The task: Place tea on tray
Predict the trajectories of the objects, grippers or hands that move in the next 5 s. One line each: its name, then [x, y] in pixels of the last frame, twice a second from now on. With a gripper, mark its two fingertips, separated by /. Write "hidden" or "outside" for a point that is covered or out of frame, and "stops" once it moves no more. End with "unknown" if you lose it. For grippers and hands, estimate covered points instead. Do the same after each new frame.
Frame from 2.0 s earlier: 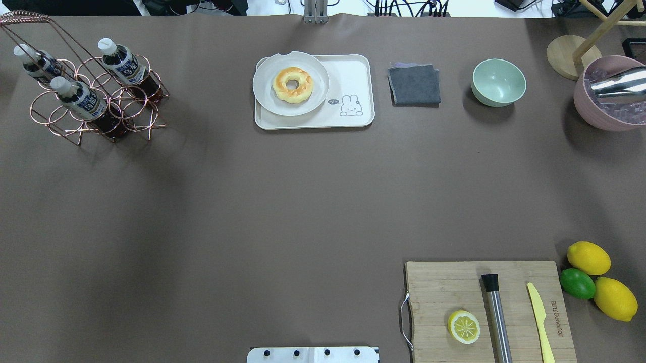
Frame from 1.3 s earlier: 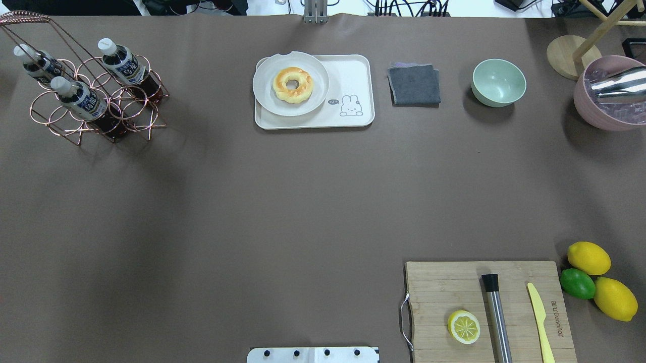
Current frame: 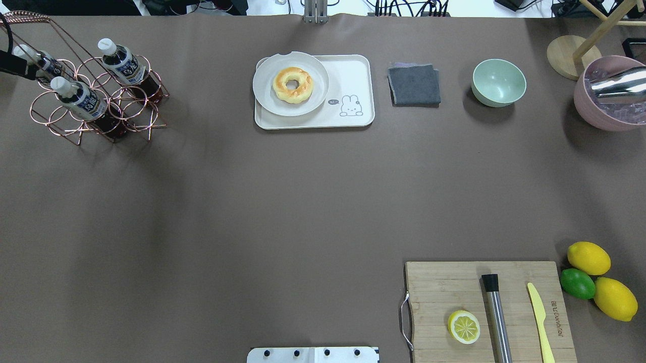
tea bottle with white cap: [92, 108] [92, 108] [92, 108] [90, 106] [71, 85] [104, 88] [126, 91] [164, 114] [245, 168] [304, 210] [303, 218]
robot's left gripper: [12, 69]/[53, 74] [36, 78]/[75, 83] [53, 86]/[83, 90] [62, 86]/[76, 88] [33, 56]/[48, 56] [12, 32]/[29, 32] [142, 80]/[161, 79] [254, 138]/[272, 137] [292, 184]/[309, 184] [298, 201]/[315, 200] [295, 203]/[313, 203]

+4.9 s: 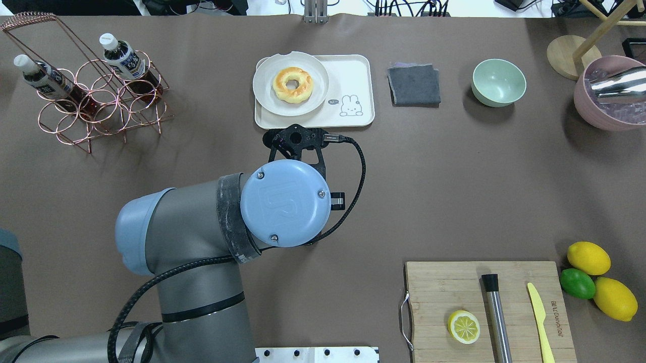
tea bottle with white cap: [303, 218] [303, 219] [303, 219] [303, 219] [303, 219] [303, 219] [303, 219] [303, 219] [309, 195] [330, 128] [347, 73]
robot's left gripper: [296, 203]/[313, 203] [279, 199]/[325, 199] [181, 147]/[232, 152] [62, 111]/[112, 122] outside/[36, 104] outside/[28, 103] outside/[24, 106] outside/[23, 108] outside/[24, 108] outside/[23, 108] outside/[23, 113]
robot's right gripper: outside outside [583, 102]/[625, 104] [435, 138]/[483, 146] [329, 185]/[382, 191] [283, 199]/[334, 202] [277, 206]/[322, 207] [287, 212]/[315, 212] [295, 194]/[312, 193] [330, 112]/[347, 112] [343, 41]/[358, 41]

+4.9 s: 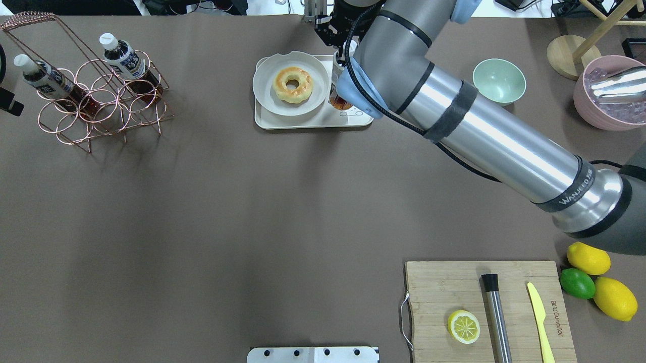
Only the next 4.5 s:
tea bottle with white cap: [344, 77] [358, 58] [356, 61] stops
robot's left gripper: outside/[22, 111] outside/[25, 116] outside/[25, 117] outside/[26, 118] outside/[20, 115] outside outside outside outside outside
robot's right gripper: [339, 51]/[354, 51] [354, 33]/[369, 33] [349, 41]/[363, 41] [343, 41]/[370, 40] [380, 44]/[421, 43] [523, 82]/[562, 74] [645, 121]/outside outside stops

